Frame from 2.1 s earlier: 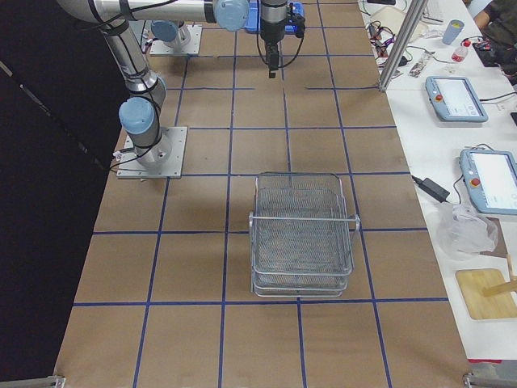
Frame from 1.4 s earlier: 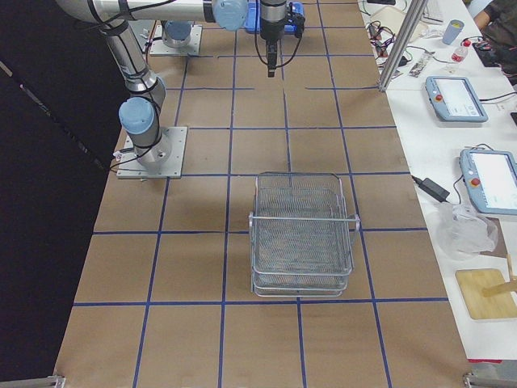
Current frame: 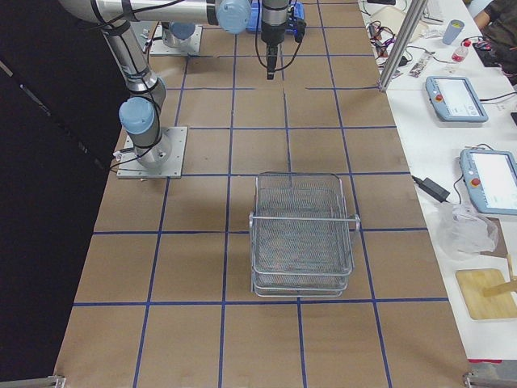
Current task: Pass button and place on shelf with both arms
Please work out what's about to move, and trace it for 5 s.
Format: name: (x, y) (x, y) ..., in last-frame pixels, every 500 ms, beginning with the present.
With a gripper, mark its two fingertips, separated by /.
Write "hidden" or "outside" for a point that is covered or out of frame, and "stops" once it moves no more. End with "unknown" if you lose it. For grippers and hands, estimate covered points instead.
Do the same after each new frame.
black robot gripper: (271, 79)/(271, 75) (271, 80)/(271, 76) (273, 74)/(274, 70) (275, 68)/(277, 62) (277, 61)/(281, 55) (277, 52)/(282, 47) (277, 42)/(283, 39) (276, 33)/(284, 31) (277, 28)/(285, 27) (278, 26)/(287, 24) (279, 23)/(288, 22)

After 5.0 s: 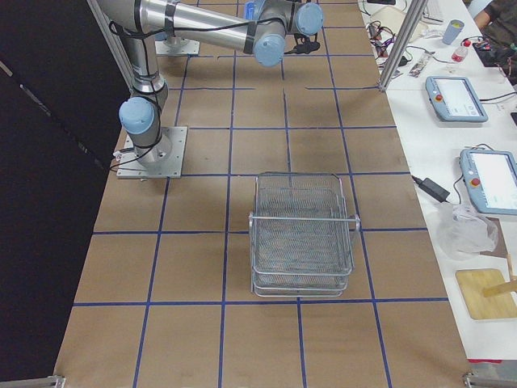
red and blue push button: hidden hidden hidden hidden hidden hidden hidden (293, 96) (294, 128) (295, 171) (296, 181)
black robot gripper: (279, 23)/(288, 22) (280, 23)/(288, 22) (282, 23)/(288, 22) (283, 25)/(288, 24) (285, 30)/(290, 28) (287, 35)/(292, 33) (290, 45)/(293, 43) (292, 80)/(293, 76) (294, 129)/(294, 125) (295, 173)/(295, 168) (296, 182)/(296, 177)

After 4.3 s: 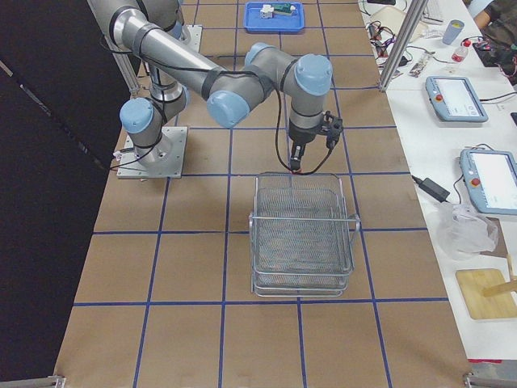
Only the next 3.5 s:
red and blue push button: (295, 167) (296, 177) (297, 187) stops
black robot gripper: (295, 169)/(295, 164) (296, 178)/(296, 173) (297, 188)/(297, 183) (298, 194)/(298, 187) (297, 192)/(297, 182) (287, 148)/(287, 141) (277, 105)/(277, 100) (270, 76)/(270, 72)

